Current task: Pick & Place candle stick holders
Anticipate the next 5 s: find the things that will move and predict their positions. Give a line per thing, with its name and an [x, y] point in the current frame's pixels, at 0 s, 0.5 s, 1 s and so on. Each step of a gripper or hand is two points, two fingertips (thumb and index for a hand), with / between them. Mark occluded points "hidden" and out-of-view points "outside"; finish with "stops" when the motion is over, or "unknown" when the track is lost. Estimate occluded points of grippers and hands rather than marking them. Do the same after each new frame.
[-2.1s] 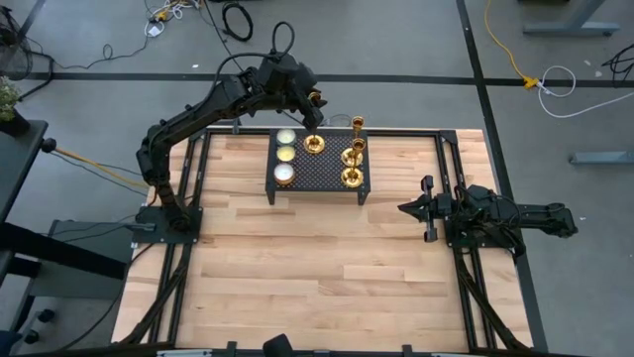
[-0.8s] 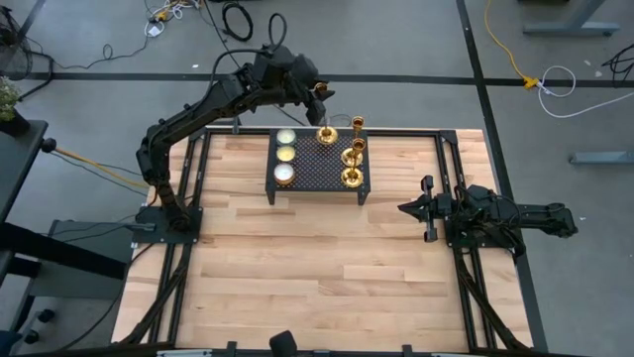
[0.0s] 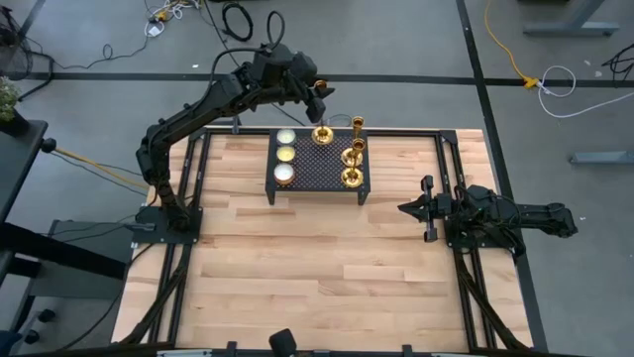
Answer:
tall gold candlestick holder: [321, 113] [324, 111] [324, 107] [324, 107] [327, 106] [330, 105] [337, 108] [345, 112] [349, 115] stops
robot's left gripper: [328, 81]/[333, 89] [329, 78]/[334, 86] [331, 73]/[336, 81] [331, 73]/[336, 81] [332, 72]/[337, 80] [335, 70]/[340, 79] [351, 74]/[355, 82] [357, 80]/[360, 89] [361, 84]/[363, 93] [365, 87]/[366, 96] [365, 88]/[366, 98]

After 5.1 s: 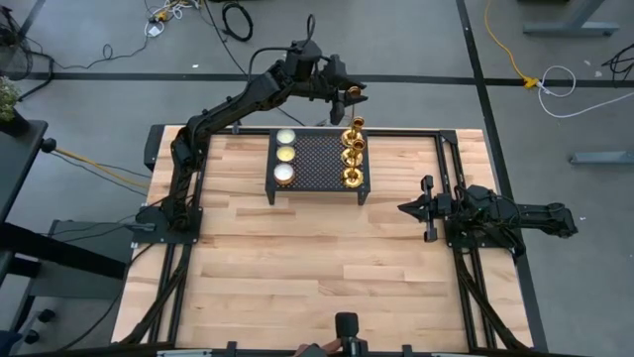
human hand: [338, 355]/[341, 340] [338, 355]/[341, 340] [338, 355]/[340, 337] [337, 355]/[337, 334] [336, 355]/[336, 333] [315, 355]/[315, 339] [299, 355]/[298, 343] outside outside outside outside
robot's left gripper: [365, 88]/[366, 98] [365, 88]/[367, 99] [365, 88]/[367, 99] [365, 84]/[368, 104] [366, 81]/[369, 103] [363, 77]/[367, 100] [338, 73]/[342, 92] [324, 105]/[326, 112] [323, 133]/[323, 133] [301, 146]/[301, 146] [290, 184]/[290, 184]

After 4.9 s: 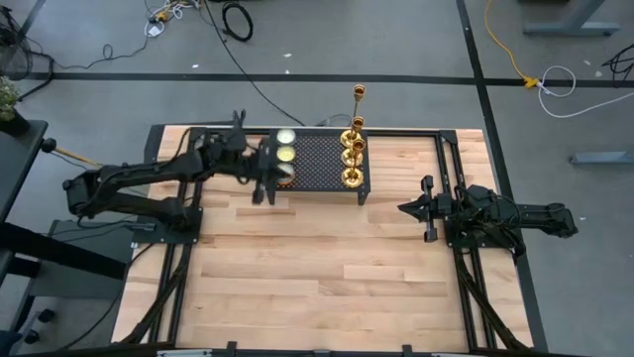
robot's left gripper: [292, 174]/[292, 174] [289, 210]/[289, 210] [268, 229]/[268, 229] [252, 232]/[252, 232] [249, 221]/[249, 221] stops

